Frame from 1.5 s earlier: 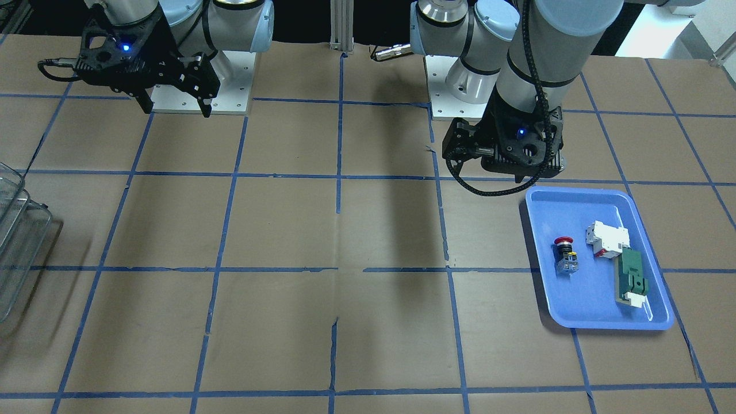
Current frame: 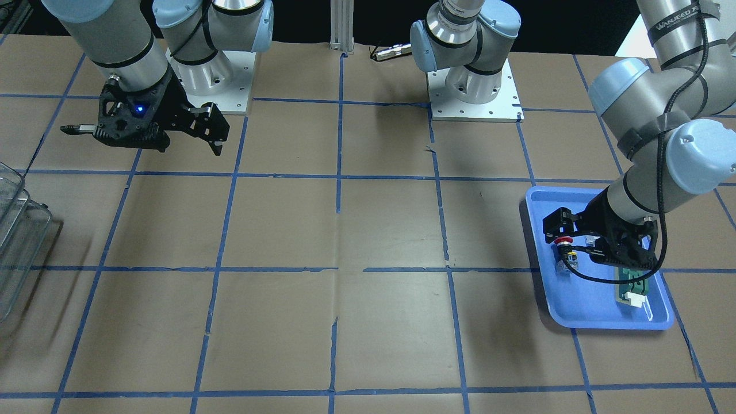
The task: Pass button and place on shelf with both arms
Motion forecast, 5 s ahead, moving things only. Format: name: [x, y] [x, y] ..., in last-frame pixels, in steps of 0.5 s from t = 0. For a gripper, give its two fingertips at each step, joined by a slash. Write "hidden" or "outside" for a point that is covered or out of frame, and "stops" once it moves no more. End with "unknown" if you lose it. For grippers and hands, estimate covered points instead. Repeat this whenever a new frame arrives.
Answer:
red-capped push button: [565, 254] [565, 254] [565, 254] [565, 254] [565, 254] [561, 255] [511, 262] [430, 241] [337, 208] [274, 186] [238, 176]
robot's left gripper: [601, 247]/[555, 240] [597, 249]/[556, 241] [582, 250]/[544, 242] [581, 253]/[548, 246] [577, 253]/[554, 249] [578, 256]/[564, 251] [538, 263]/[525, 253] [441, 259]/[431, 244] [339, 222]/[336, 206] [274, 196]/[274, 180] [243, 189]/[245, 174]
robot's right gripper: [218, 152]/[165, 149] [209, 142]/[154, 138] [210, 137]/[154, 134] [215, 137]/[160, 135] [214, 140]/[159, 137] [213, 140]/[158, 137] [208, 147]/[158, 138] [219, 152]/[192, 135] [193, 162]/[191, 133] [177, 181]/[187, 141] [181, 183]/[195, 139]

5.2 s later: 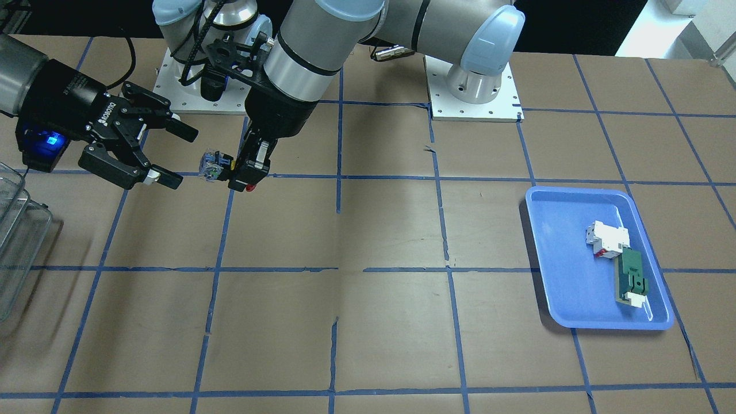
red-capped push button: [224, 171] [218, 166] [212, 161] [212, 161] [212, 162] [212, 162] [212, 161] stops
robot's left gripper: [235, 189]/[238, 174] [225, 186]/[229, 171] [220, 179]/[224, 164] [220, 179]/[223, 164] [221, 180]/[224, 165] [222, 181]/[225, 166] [222, 181]/[225, 166] stops
robot's right gripper: [181, 184]/[197, 139] [176, 192]/[194, 148] [185, 195]/[201, 151] [187, 193]/[204, 148] [191, 186]/[207, 140] [194, 182]/[209, 136] [205, 182]/[217, 136] [214, 180]/[224, 137] stops

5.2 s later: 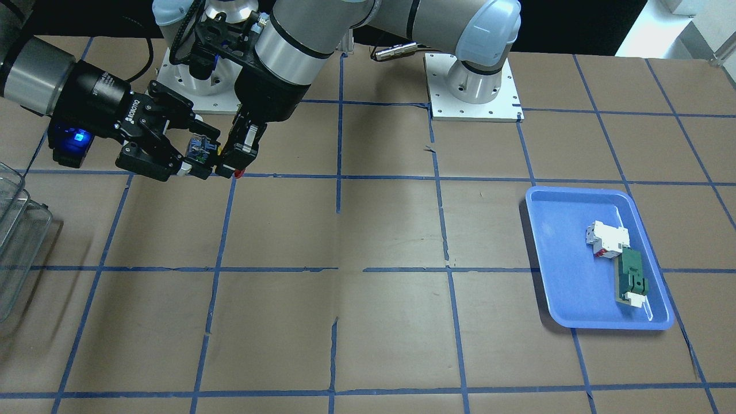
red-capped push button: [214, 156] [215, 154] [216, 152] [215, 150] [166, 160] [123, 168] hidden hidden hidden hidden hidden
robot's left gripper: [223, 175]/[226, 161] [223, 174]/[227, 159] [224, 175]/[228, 160] [225, 183]/[235, 142] [260, 192]/[255, 149] [367, 211]/[330, 174] [480, 188]/[426, 164] [513, 170]/[457, 156] [521, 159]/[466, 149] [524, 165]/[470, 160] [533, 169]/[479, 172]
robot's right gripper: [211, 174]/[219, 138] [217, 165]/[221, 144] [218, 160]/[222, 143] [214, 161]/[218, 145] [164, 169]/[165, 155] [89, 175]/[80, 165] outside outside outside outside outside

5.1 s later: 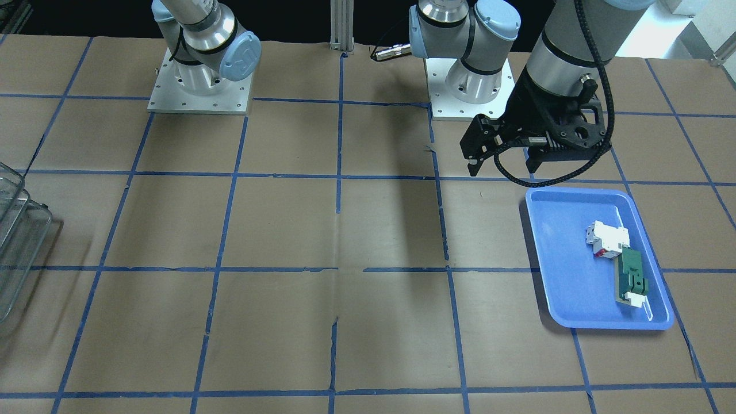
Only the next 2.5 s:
robot's right gripper: outside outside [143, 150]/[78, 148] [219, 132]/[163, 130] [212, 127]/[156, 124] [202, 125]/[145, 121]

